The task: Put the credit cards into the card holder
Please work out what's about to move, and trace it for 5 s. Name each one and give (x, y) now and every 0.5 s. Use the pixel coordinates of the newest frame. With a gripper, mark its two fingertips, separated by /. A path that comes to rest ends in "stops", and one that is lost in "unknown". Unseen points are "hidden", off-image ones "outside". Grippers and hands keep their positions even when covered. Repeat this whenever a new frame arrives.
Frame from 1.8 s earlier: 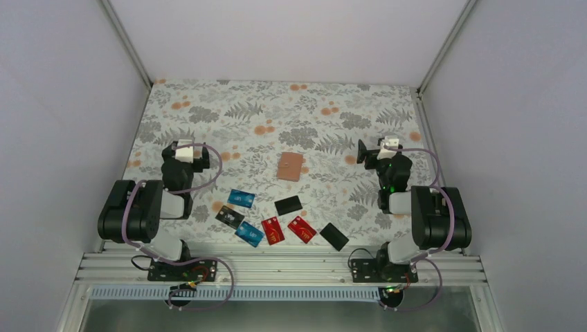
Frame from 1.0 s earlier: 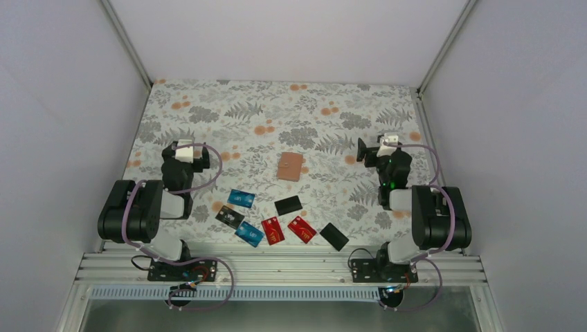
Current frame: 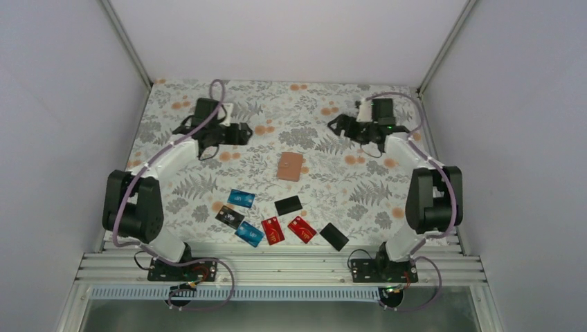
salmon leather card holder: (290, 166) (290, 166) (289, 167) (286, 166) (282, 152) (276, 143) (271, 144) (274, 141) (277, 138) (281, 131) (281, 134)
robot's left gripper: (230, 132)/(251, 133) (267, 162)/(281, 163) (271, 167)/(283, 168) (266, 160)/(281, 162) (254, 143)/(272, 146) (258, 139)/(268, 144) (264, 138)/(265, 138) (265, 127)/(266, 128) (271, 130)/(272, 131) (261, 121)/(274, 129) (260, 127)/(284, 136)
robot's right gripper: (328, 124)/(346, 131) (298, 152)/(308, 158) (294, 165)/(300, 168) (294, 166)/(295, 167) (290, 144)/(291, 144) (286, 141)/(286, 141) (281, 144)/(283, 142) (281, 147)/(287, 140) (284, 148)/(284, 144) stops

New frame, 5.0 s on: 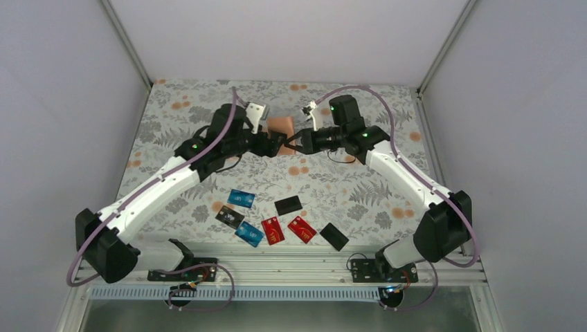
salmon leather card holder: (281, 135) (284, 137) (285, 138) (286, 138) (286, 138) (284, 135) (282, 134) (281, 135) (280, 148) (276, 159) (276, 160)
robot's left gripper: (262, 128)/(285, 137) (258, 131)/(282, 139) (257, 132)/(280, 138) (232, 135)/(256, 139) (244, 133)/(268, 139) (253, 136)/(269, 139) (257, 133)/(266, 134) (263, 134)/(266, 135) (264, 140)/(265, 140) (264, 163)/(264, 163) (265, 157)/(265, 157)
robot's right gripper: (285, 144)/(287, 144) (287, 146)/(288, 146) (287, 145)/(289, 145) (290, 146)/(291, 146) (291, 144)/(292, 144) (288, 143)/(290, 142) (286, 141)/(288, 141) (286, 141)/(287, 141) (287, 148)/(290, 148) (284, 169)/(292, 170) (287, 166)/(302, 168)

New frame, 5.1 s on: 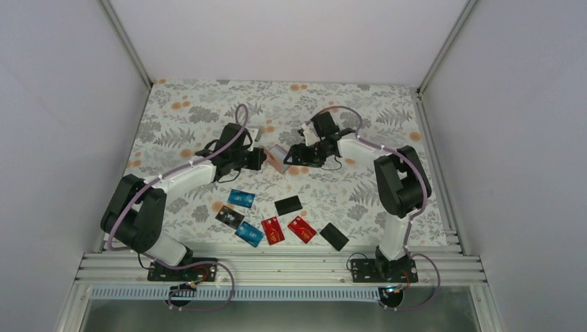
robot's left gripper: (265, 157)/(265, 157) (255, 173)/(255, 173) (246, 179)/(247, 179) (246, 181)/(246, 181) (251, 173)/(251, 173) (256, 166)/(257, 166) (244, 165)/(257, 166) (244, 166)/(259, 167) (243, 184)/(259, 183) (235, 232)/(255, 227) (231, 248)/(249, 239)
robot's right gripper: (284, 162)/(299, 164) (282, 152)/(294, 153) (279, 159)/(289, 160) (275, 163)/(283, 164) (267, 166)/(275, 167) (263, 161)/(272, 163) (264, 161)/(274, 165) (267, 158)/(278, 160) (277, 165)/(288, 166) (257, 205)/(264, 203) (254, 223)/(258, 222)

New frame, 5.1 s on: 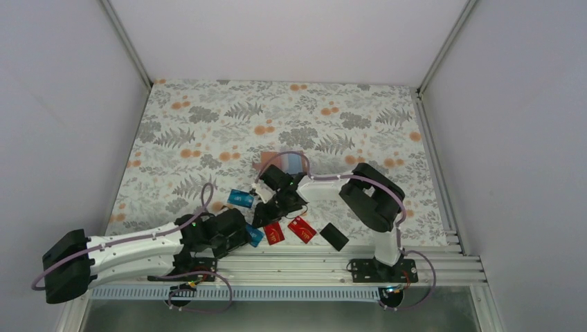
blue credit card: (249, 234) (248, 236) (247, 237) (247, 237) (247, 232) (247, 219) (249, 185) (251, 152) (251, 146) (251, 148) (255, 144)
robot's left gripper: (234, 247)/(250, 238) (239, 246)/(251, 237) (245, 245)/(252, 240) (246, 244)/(249, 241) (246, 239)/(248, 238) (247, 229)/(248, 229) (246, 191)/(247, 191) (256, 151)/(256, 151) (250, 150)/(250, 150) (250, 152)/(250, 152) (253, 148)/(253, 148)
robot's right gripper: (253, 227)/(257, 226) (251, 231)/(254, 230) (250, 233)/(254, 232) (251, 233)/(254, 232) (251, 232)/(254, 231) (252, 226)/(255, 225) (278, 157)/(284, 157) (303, 156)/(307, 157) (296, 158)/(299, 158) (280, 157)/(283, 157) (268, 162)/(271, 163)

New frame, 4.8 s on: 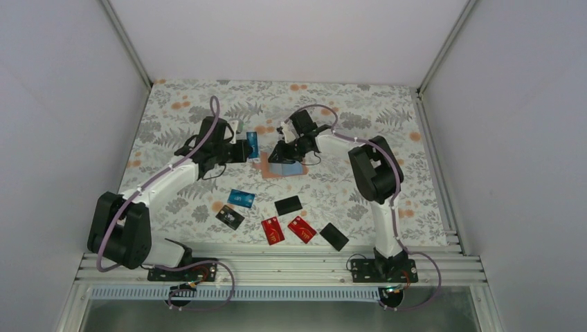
blue credit card: (252, 145) (260, 145) (265, 150) (271, 152) (275, 153) (279, 156) (281, 160) (283, 160) (284, 161) stops
robot's left gripper: (251, 149)/(251, 149) (261, 152)/(261, 151) (265, 154)/(265, 154) (274, 154)/(274, 154) (277, 156)/(277, 156) (278, 160)/(279, 160) (281, 164)/(281, 164) (284, 165)/(284, 165) (284, 166)/(284, 165) (287, 166)/(287, 166) (290, 165)/(290, 165)
robot's right gripper: (269, 161)/(273, 161) (268, 162)/(272, 163) (273, 164)/(277, 165) (285, 151)/(289, 152) (300, 159)/(303, 160) (301, 165)/(304, 166) stops

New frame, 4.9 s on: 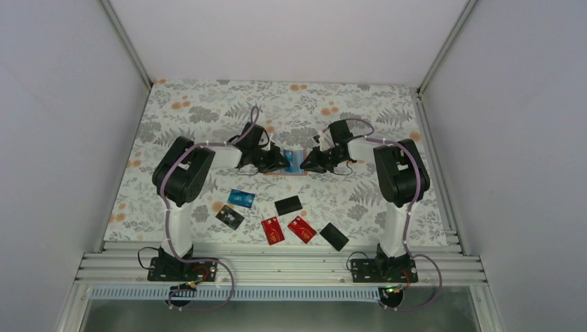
salmon leather card holder: (285, 162) (286, 162) (286, 162) (287, 163) (287, 164) (288, 165) (289, 165) (288, 165) (286, 166) (275, 167) (275, 170)
blue credit card: (287, 161) (291, 161) (292, 161) (292, 161) (292, 162) (294, 163) (294, 164) (293, 165) (291, 167) (281, 168) (281, 172)
robot's left gripper: (289, 166)/(289, 165) (290, 165)/(291, 165) (291, 165)/(291, 165) (290, 166)/(290, 166) (291, 166)/(292, 166) (293, 167)/(293, 167) (293, 169)/(297, 166) (293, 169)/(307, 162) (289, 169)/(311, 162) (276, 170)/(301, 168) (277, 173)/(301, 173)
robot's right gripper: (301, 167)/(304, 169) (301, 165)/(305, 166) (306, 152)/(310, 153) (306, 153)/(307, 153) (306, 153)/(307, 153) (306, 153)/(307, 153) (307, 154)/(308, 154) (307, 154)/(308, 155) (308, 158)/(309, 159) (308, 154)/(309, 154) (309, 152)/(311, 153)

